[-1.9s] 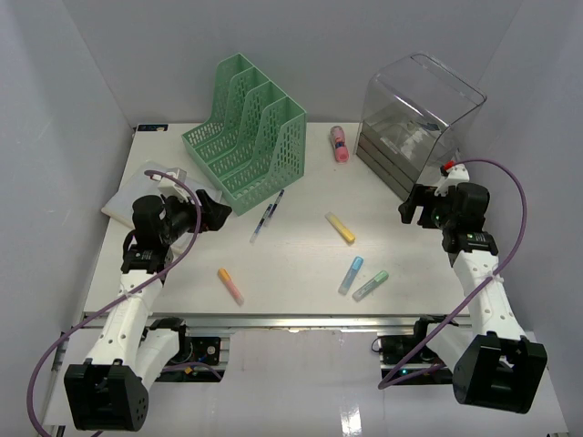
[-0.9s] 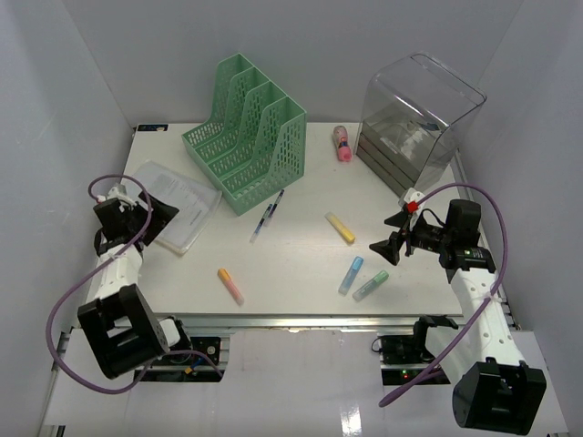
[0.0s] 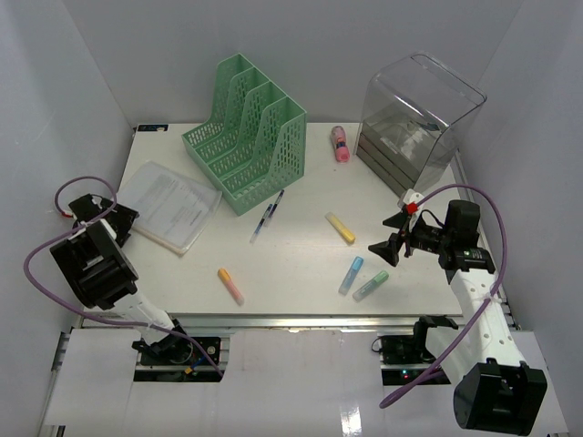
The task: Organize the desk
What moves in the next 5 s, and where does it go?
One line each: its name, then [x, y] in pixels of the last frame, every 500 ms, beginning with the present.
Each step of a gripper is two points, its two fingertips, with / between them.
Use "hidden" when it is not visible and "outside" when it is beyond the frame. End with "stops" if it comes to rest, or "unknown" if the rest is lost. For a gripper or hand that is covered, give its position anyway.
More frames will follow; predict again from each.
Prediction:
translucent document pouch: [162, 208] [165, 209] [163, 203] [158, 190] [165, 191] [164, 191] [163, 191] [164, 189] [167, 191] [168, 195] [161, 194]
robot's left gripper: [128, 234]/[137, 215] [136, 225]/[137, 223] [132, 210]/[132, 210] [135, 170]/[135, 170] [144, 175]/[144, 175] [146, 178]/[146, 178] [148, 180]/[148, 180] [149, 181]/[149, 181] [145, 196]/[154, 177] [149, 201]/[155, 187] [153, 196]/[153, 196]
robot's right gripper: [368, 246]/[382, 222] [369, 247]/[382, 225] [369, 246]/[383, 224] [364, 250]/[375, 226] [262, 223]/[268, 194] [196, 242]/[203, 215] [182, 235]/[193, 208] [189, 222]/[193, 215] [192, 218]/[192, 218] [192, 218]/[192, 218] [187, 233]/[191, 224]

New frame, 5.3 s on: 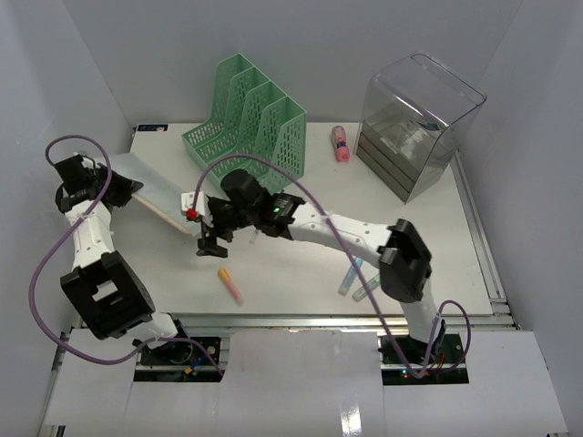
translucent document pouch: [155, 192] [150, 117] [214, 107] [223, 100] [234, 103] [240, 111] [242, 121] [240, 126] [236, 123] stops
robot's left gripper: [140, 184]/[140, 184] [147, 114]/[147, 114] [200, 109]/[200, 109] [207, 102]/[207, 102] [221, 103]/[221, 103] [228, 110]/[228, 110] [227, 127]/[234, 134] [192, 95]/[217, 108] [205, 159]/[222, 161] [294, 196]/[302, 194] [352, 168]/[359, 163]
robot's right gripper: [198, 252]/[196, 221] [325, 215]/[327, 178] [361, 243]/[364, 210] [363, 243]/[366, 211] [365, 241]/[369, 209] [365, 240]/[368, 210] [365, 240]/[368, 210] [365, 238]/[372, 208] [365, 199]/[384, 178] [383, 160]/[406, 149] [403, 201]/[423, 190]

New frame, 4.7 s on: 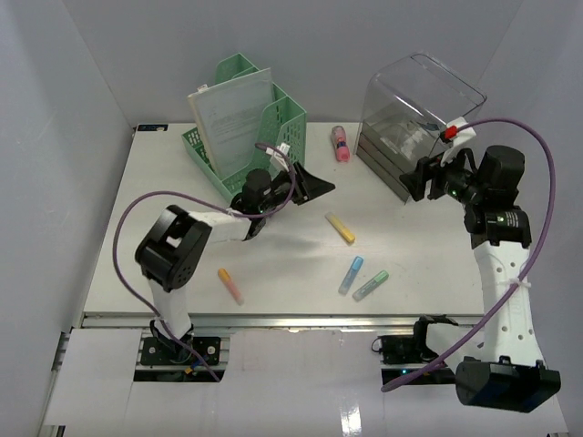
robot's left gripper: [326, 188]/[333, 185] [370, 159]/[376, 154] [381, 158]/[387, 152] [382, 155]/[387, 150] [385, 152]/[389, 146] [387, 145]/[389, 141] [388, 145]/[388, 145] [381, 146]/[382, 146] [382, 129]/[382, 129] [380, 140]/[384, 135] [379, 149]/[385, 141]
robot's right gripper: [400, 175]/[420, 165] [409, 209]/[428, 199] [408, 212]/[426, 199] [406, 214]/[423, 201] [406, 215]/[422, 202] [405, 216]/[421, 203] [405, 217]/[421, 203] [404, 220]/[420, 205] [419, 189]/[438, 179] [417, 194]/[435, 185] [416, 196]/[434, 188]

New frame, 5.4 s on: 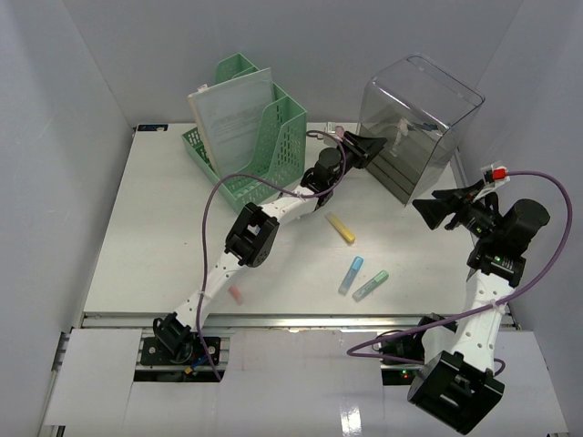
robot's left gripper: [382, 146]/[385, 139] [383, 144]/[384, 143] [381, 144]/[381, 144] [379, 144]/[379, 143] [377, 142]/[377, 141] [377, 140]/[377, 139] [377, 136]/[378, 135] [378, 135]/[378, 135] [377, 135]/[378, 135] [374, 138]/[375, 133] [358, 157]/[364, 147]
robot's right gripper: [415, 199]/[433, 191] [414, 200]/[433, 191] [414, 201]/[433, 193] [418, 194]/[437, 188] [419, 184]/[436, 181] [410, 182]/[427, 180] [408, 180]/[426, 180] [406, 172]/[426, 174] [400, 162]/[418, 162] [410, 157]/[412, 157] [410, 162]/[411, 162]

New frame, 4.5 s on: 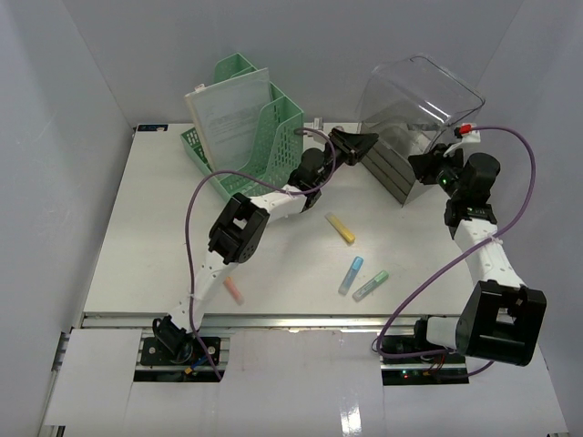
drawer organizer with clear lid: [416, 128] [421, 135] [425, 140] [428, 142] stops
robot's left gripper: [375, 137]/[375, 133] [359, 154]/[364, 144] [347, 172]/[364, 168] [342, 149]/[364, 149] [336, 160]/[358, 160] [332, 163]/[353, 163] [334, 158]/[340, 158] [333, 160]/[333, 160] [324, 159]/[348, 162] [321, 148]/[341, 152] [326, 147]/[338, 150]
robot's right gripper: [411, 156]/[413, 156] [410, 162]/[411, 162] [415, 169]/[416, 169] [417, 170]/[418, 170] stops

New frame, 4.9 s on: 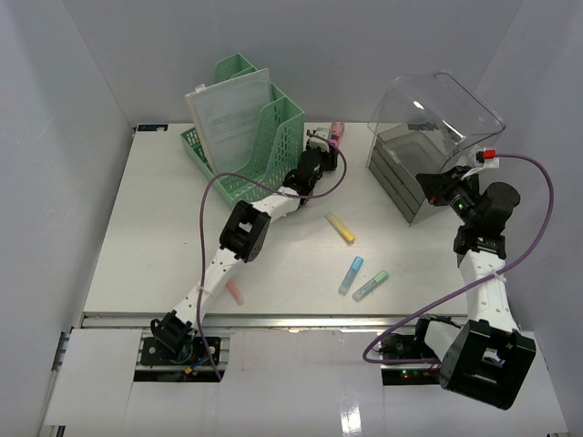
pink-capped tube of pens: [333, 139] [332, 163] [331, 188] [327, 204] [323, 209] [324, 211] [327, 205] [353, 182] [386, 165] [393, 155] [396, 143]
robot's left gripper: [326, 147]/[337, 150] [326, 153]/[337, 156] [326, 193]/[337, 198] [313, 219]/[324, 223] [311, 211]/[332, 219] [310, 210]/[328, 216] [312, 213]/[325, 217] [343, 189]/[355, 194] [381, 173]/[390, 176] [394, 161]/[401, 159] [395, 152]/[401, 148]

